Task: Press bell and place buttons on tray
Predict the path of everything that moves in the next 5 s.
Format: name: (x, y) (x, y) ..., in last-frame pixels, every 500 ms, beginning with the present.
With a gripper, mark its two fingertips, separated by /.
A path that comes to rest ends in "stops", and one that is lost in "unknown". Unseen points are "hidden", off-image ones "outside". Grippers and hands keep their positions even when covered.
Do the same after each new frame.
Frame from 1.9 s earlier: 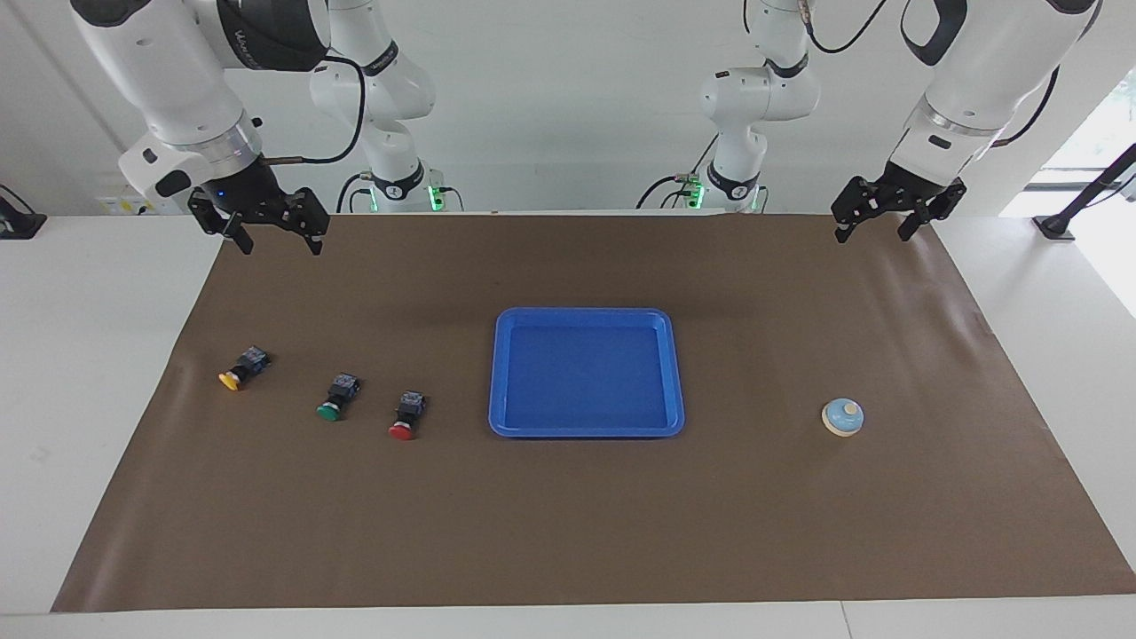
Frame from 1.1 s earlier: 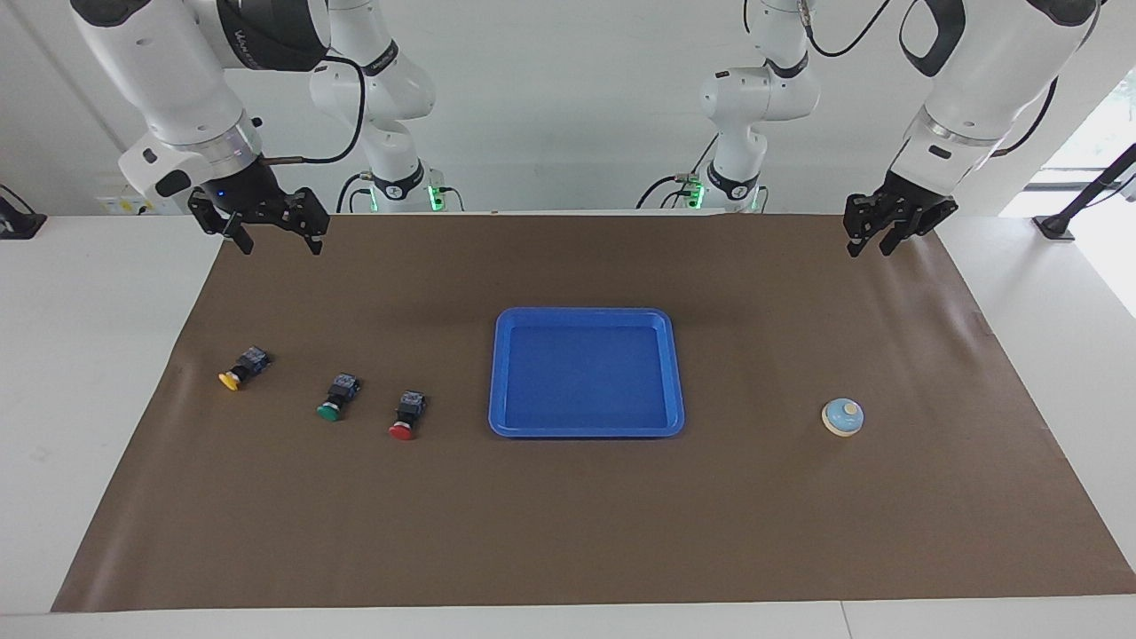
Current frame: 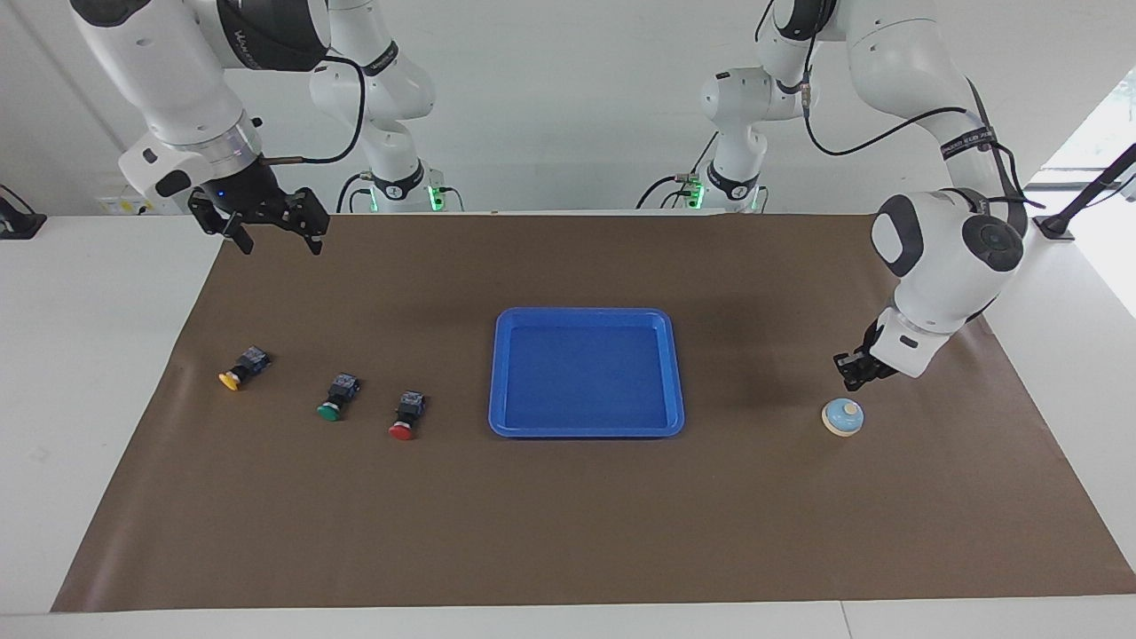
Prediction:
right gripper: (847, 389)/(852, 389) (838, 396)/(843, 396) (842, 399)/(847, 399) (849, 411)/(854, 411) (849, 416)/(854, 416) (864, 379)/(879, 376) (870, 295)/(918, 290) (852, 261)/(913, 256) (841, 252)/(901, 249) stops

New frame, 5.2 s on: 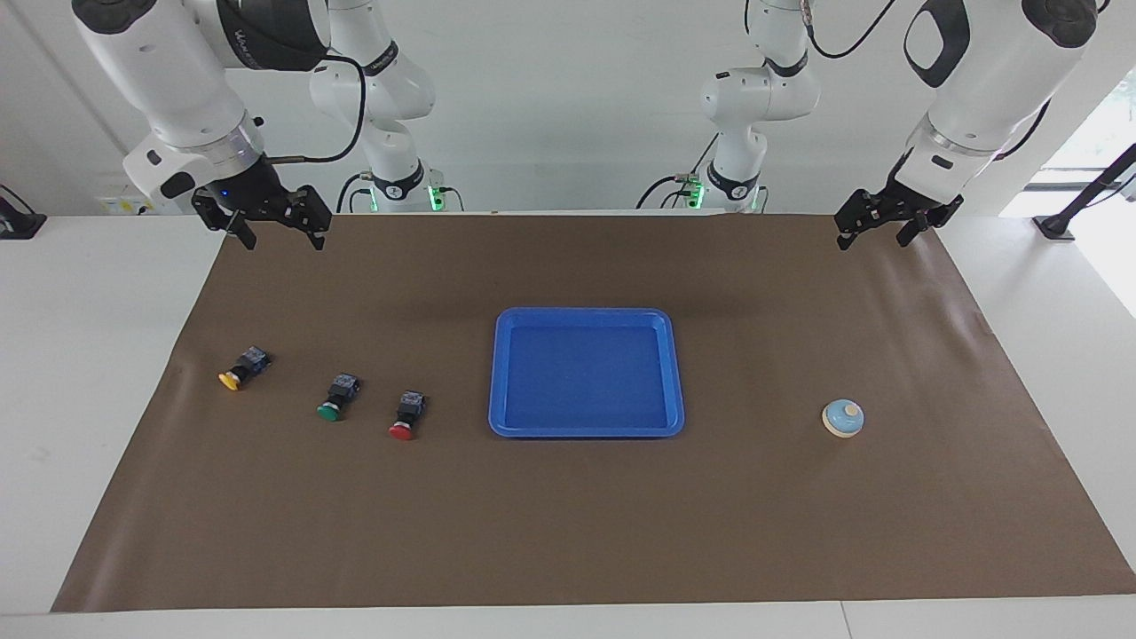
red push button: (408, 415) (408, 415) (408, 415) (408, 415) (408, 415) (407, 415) (405, 415) (429, 402) (494, 371) (527, 364) (527, 369)
left gripper: (250, 249)/(319, 249) (264, 257)/(333, 258) (321, 315)/(384, 317) (364, 366)/(421, 370) (377, 389)/(430, 394) (384, 404)/(428, 409) (390, 408)/(420, 411) (420, 396)/(442, 398) (485, 367)/(506, 369) (518, 361)/(538, 362) (518, 366)/(538, 367)

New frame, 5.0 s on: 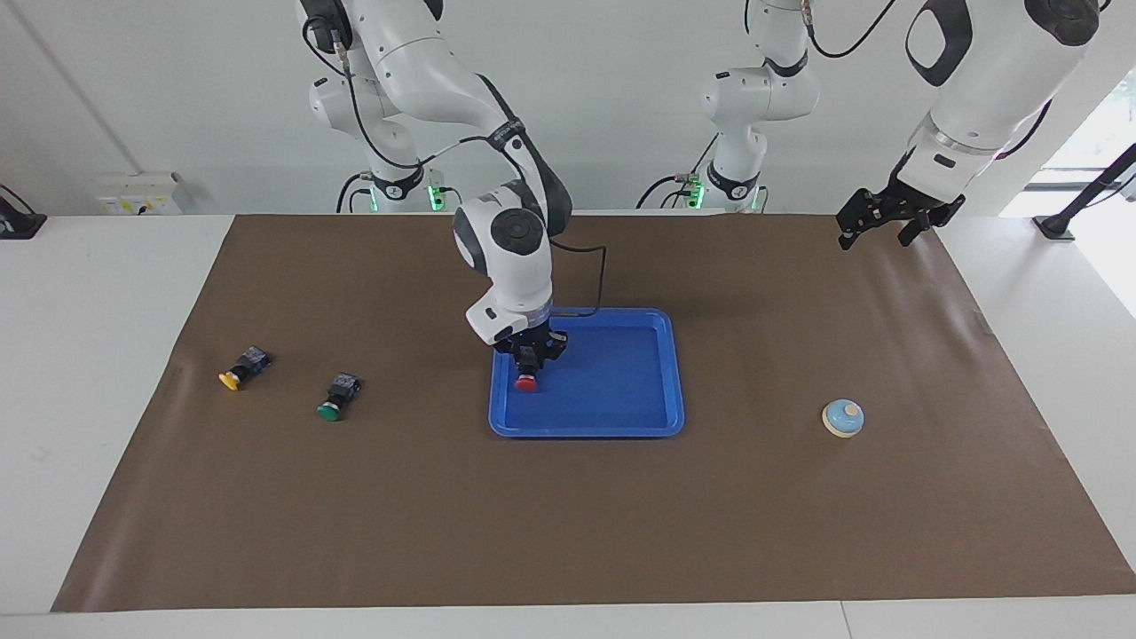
left gripper: (518, 366)/(538, 367) (509, 363)/(538, 366) (429, 350)/(484, 364) (387, 350)/(441, 365) (293, 359)/(344, 372) (310, 361)/(358, 373) (314, 369)/(360, 380) (313, 374)/(360, 385) (311, 379)/(356, 391) (317, 389)/(351, 399) (334, 388)/(355, 393)

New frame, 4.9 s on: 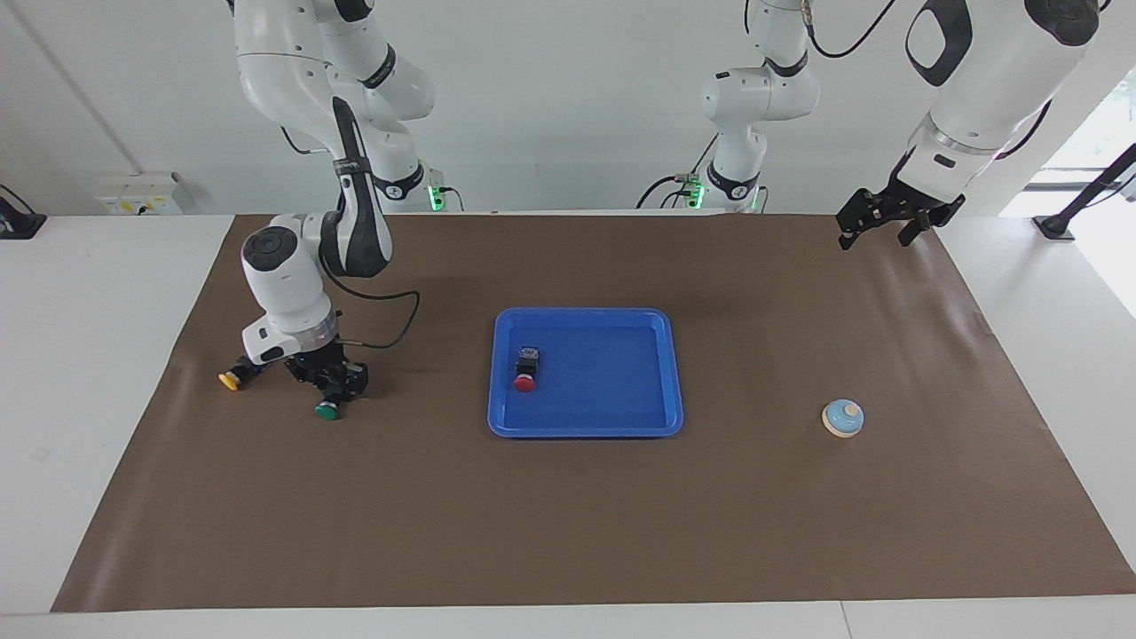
green push button: (334, 398) (381, 383) (514, 355) (570, 356) (572, 369) stops
left gripper: (325, 390)/(346, 396) (372, 377)/(393, 381) (505, 350)/(526, 353) (561, 353)/(582, 354) (562, 365)/(582, 367) (528, 360)/(575, 369) (422, 366)/(473, 379) (237, 374)/(288, 387) (230, 369)/(258, 381) (224, 360)/(243, 378) (228, 356)/(259, 373)

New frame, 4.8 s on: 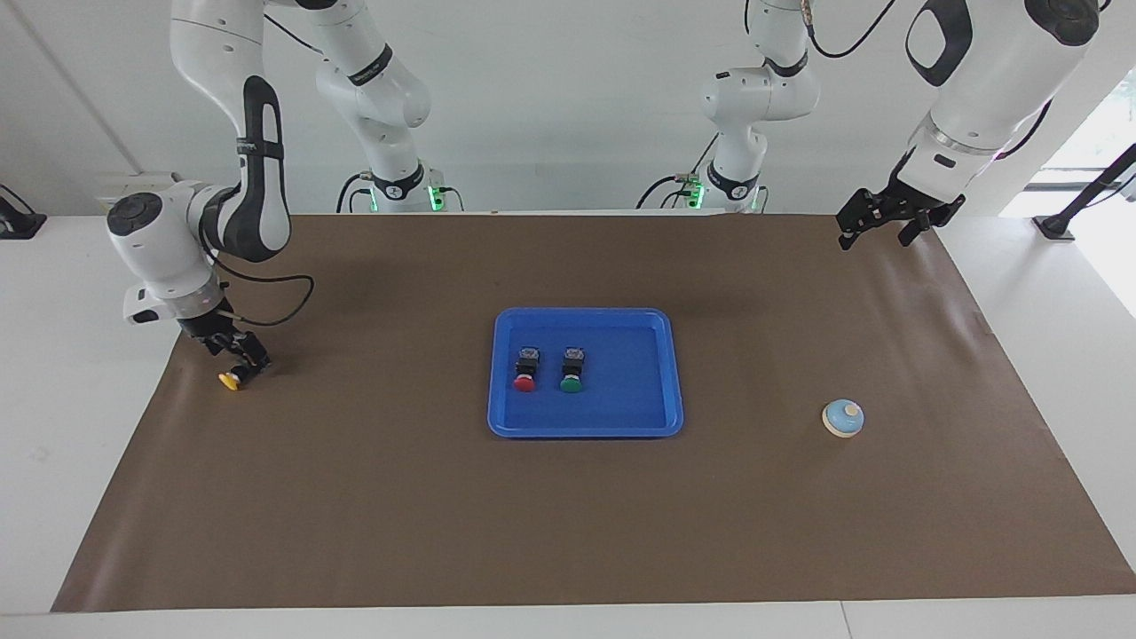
yellow push button: (243, 369) (243, 369) (244, 372) (254, 376) (382, 358) (535, 347) (607, 360) (616, 359) stops
left gripper: (227, 353)/(256, 373) (231, 361)/(264, 374) (237, 364)/(259, 373) (249, 368)/(267, 375) (376, 350)/(395, 356) (527, 340)/(548, 345) (598, 353)/(619, 357) (605, 352)/(628, 356) (573, 343)/(623, 355) (478, 348)/(532, 364) (371, 317)/(433, 327)

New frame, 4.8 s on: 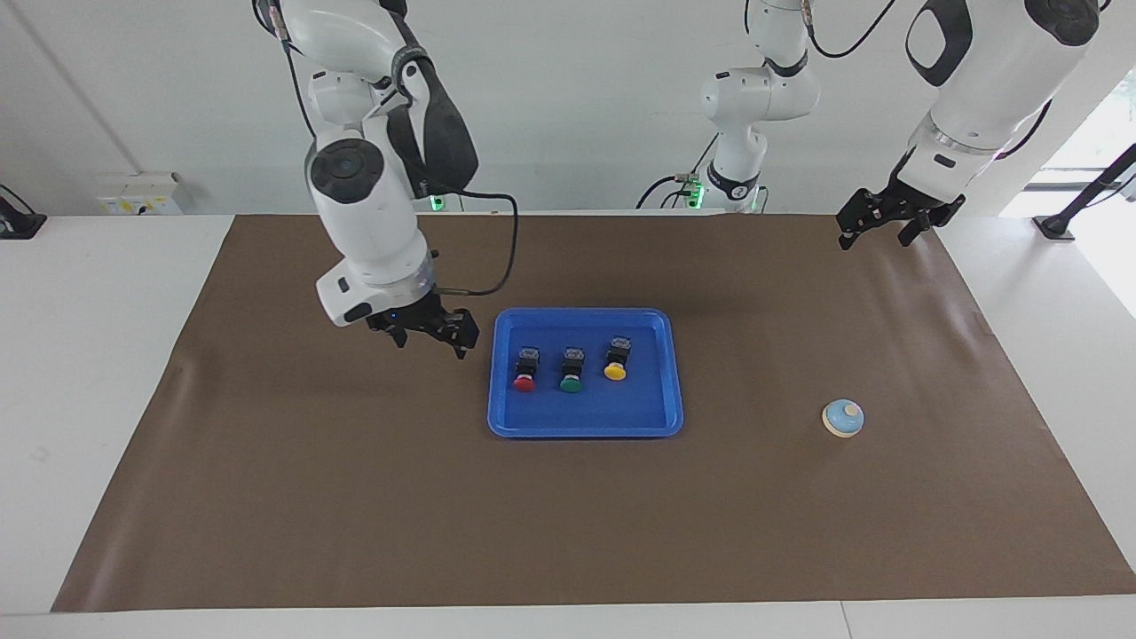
left gripper: (401, 346)/(461, 359) (336, 283)/(400, 290) (279, 228)/(346, 230) (268, 225)/(335, 227) stops
right gripper: (845, 249)/(905, 245) (852, 267)/(900, 263) (858, 299)/(890, 296) (863, 394)/(868, 394) (870, 416)/(875, 416) (860, 420)/(866, 420) (853, 423)/(858, 423) (858, 417)/(863, 417) (868, 365)/(888, 363) (876, 264)/(929, 258) (865, 240)/(927, 234)

